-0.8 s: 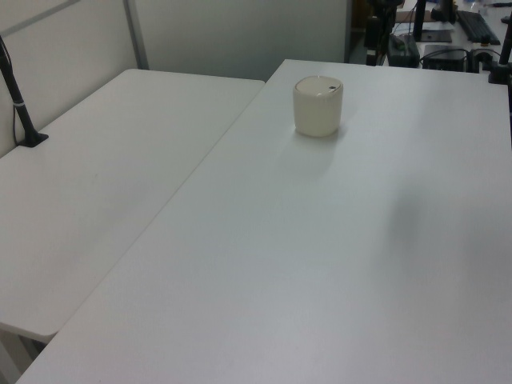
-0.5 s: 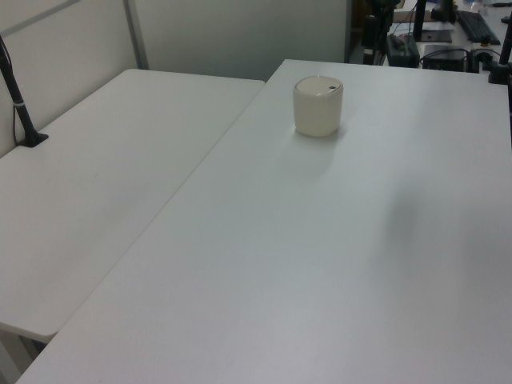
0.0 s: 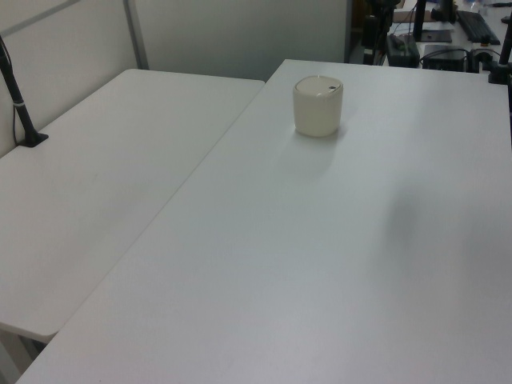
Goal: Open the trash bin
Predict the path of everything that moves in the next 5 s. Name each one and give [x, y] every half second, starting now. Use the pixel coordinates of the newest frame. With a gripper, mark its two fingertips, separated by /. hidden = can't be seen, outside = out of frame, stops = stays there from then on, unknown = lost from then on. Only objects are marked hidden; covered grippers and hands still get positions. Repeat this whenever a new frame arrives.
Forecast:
gripper: [380, 50]/[369, 64] [380, 50]/[368, 64] [379, 49]/[367, 63] [366, 45]/[355, 55] [328, 55]/[324, 57] [319, 77]/[319, 77] [324, 82]/[324, 82] [328, 87]/[327, 88] [328, 66]/[328, 66] [341, 47]/[340, 47] [361, 56]/[359, 57]

